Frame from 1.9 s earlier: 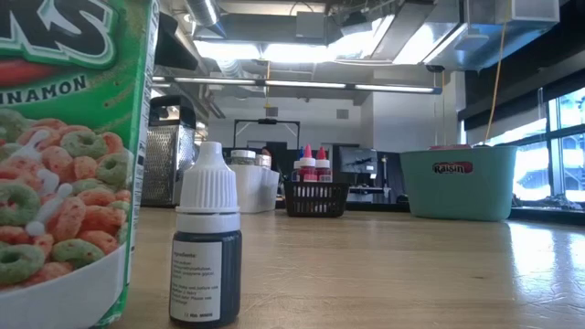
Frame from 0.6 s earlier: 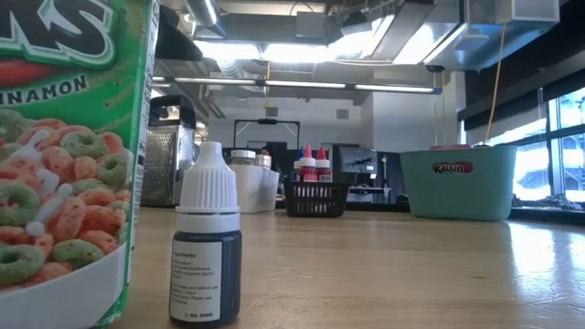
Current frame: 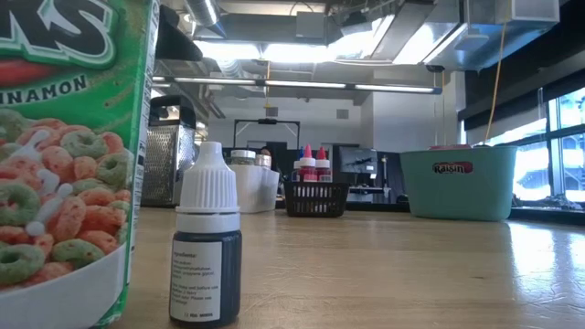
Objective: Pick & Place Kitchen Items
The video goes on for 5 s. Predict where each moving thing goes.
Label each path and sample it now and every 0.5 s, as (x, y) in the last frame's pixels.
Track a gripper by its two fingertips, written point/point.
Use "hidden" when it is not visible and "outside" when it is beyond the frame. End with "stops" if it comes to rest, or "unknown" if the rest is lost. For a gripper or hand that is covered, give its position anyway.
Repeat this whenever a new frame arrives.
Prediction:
small orange cereal box: hidden hidden hidden (445, 78) (453, 111) (463, 137) (465, 138) (461, 152) hidden hidden hidden
robot's left gripper: (203, 59)/(162, 49) (201, 63)/(159, 54) (198, 70)/(155, 63) (198, 70)/(154, 63) (197, 71)/(154, 65) (197, 71)/(154, 65) (197, 71)/(154, 65) (195, 75)/(151, 71) (192, 82)/(147, 79) stops
robot's right gripper: outside outside (505, 29)/(496, 35) (440, 72)/(440, 70) (442, 128)/(441, 127) (458, 138)/(456, 138) (469, 136)/(466, 137) (454, 152)/(451, 152) (451, 167)/(449, 167) (443, 168)/(439, 169) (435, 136)/(432, 139)

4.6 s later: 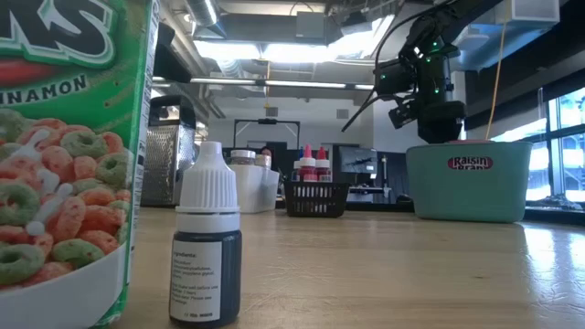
dark dropper bottle with white cap: (207, 238) (207, 238) (207, 238) (207, 238) (207, 238) (207, 238) (207, 237) (207, 236) (207, 234) (207, 234) (289, 168)
robot's left gripper: (191, 82)/(147, 78) (192, 82)/(147, 78) (187, 86)/(139, 82) (187, 87)/(139, 81) (187, 86)/(139, 82) (187, 86)/(137, 85) (178, 100)/(126, 99) (156, 107)/(83, 96) (155, 107)/(80, 95) (157, 105)/(81, 97) (151, 113)/(76, 103)
robot's right gripper: (443, 168)/(439, 169) (428, 120)/(426, 124) outside/(380, 23) outside/(337, 12) outside/(304, 31) (308, 46)/(237, 114) (181, 156)/(168, 177) (122, 254)/(150, 240) (176, 289)/(184, 270) (188, 295)/(189, 289) (271, 223)/(268, 222)

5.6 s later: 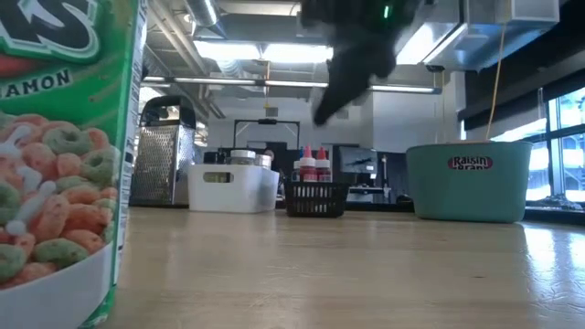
dark dropper bottle with white cap: (322, 107) (316, 129) (310, 152) (314, 169) (317, 177) (315, 178) hidden (311, 196) stops
robot's left gripper: (131, 122)/(52, 94) (114, 119)/(23, 88) (117, 118)/(30, 89) (118, 122)/(34, 95) (119, 121)/(35, 97) (119, 121)/(35, 96) (119, 121)/(35, 96) (118, 121)/(33, 95) (125, 110)/(38, 80) (128, 97)/(37, 59) outside
robot's right gripper: (316, 120)/(317, 118) (303, 160)/(306, 158) (302, 166)/(305, 165) (311, 181)/(314, 180) (311, 184)/(314, 183) (310, 184)/(314, 183) (308, 184)/(315, 182) (289, 128)/(295, 130) (276, 40)/(275, 52) outside/(274, 11) outside/(276, 4)

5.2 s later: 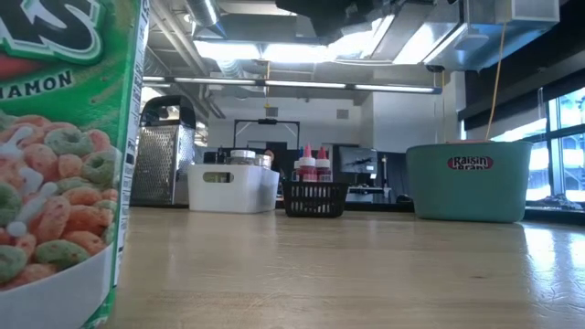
robot's right gripper: outside/(275, 1) outside outside outside outside outside outside stops

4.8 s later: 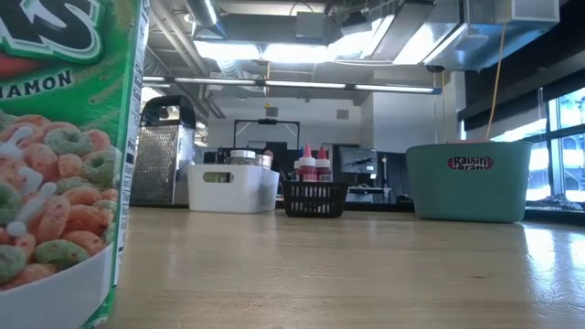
spice container with red label: hidden hidden hidden hidden hidden hidden hidden (159, 69) (199, 93) (207, 133) (210, 140)
robot's left gripper: outside outside outside outside outside outside outside (149, 65)/(146, 62) (197, 87)/(194, 87) (207, 123)/(203, 123) (211, 130)/(208, 128)

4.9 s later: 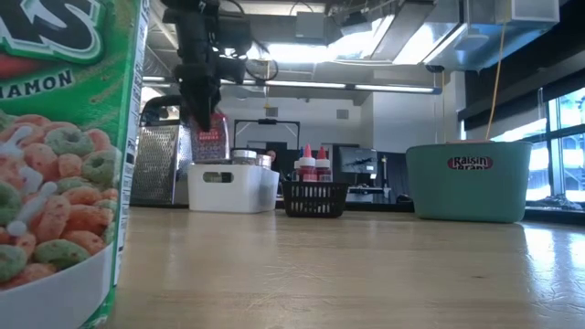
spice container with red label: (209, 137) (213, 154) (214, 158) (213, 171) (213, 181) stops
robot's left gripper: (208, 130)/(205, 129) (216, 140)/(212, 140) (216, 146)/(214, 145) (217, 156)/(213, 154) (214, 131)/(216, 135) (168, 80)/(169, 76) (119, 88)/(104, 72) (100, 78)/(61, 48) (102, 75)/(65, 45) (81, 64)/(30, 25) (91, 55)/(39, 23)

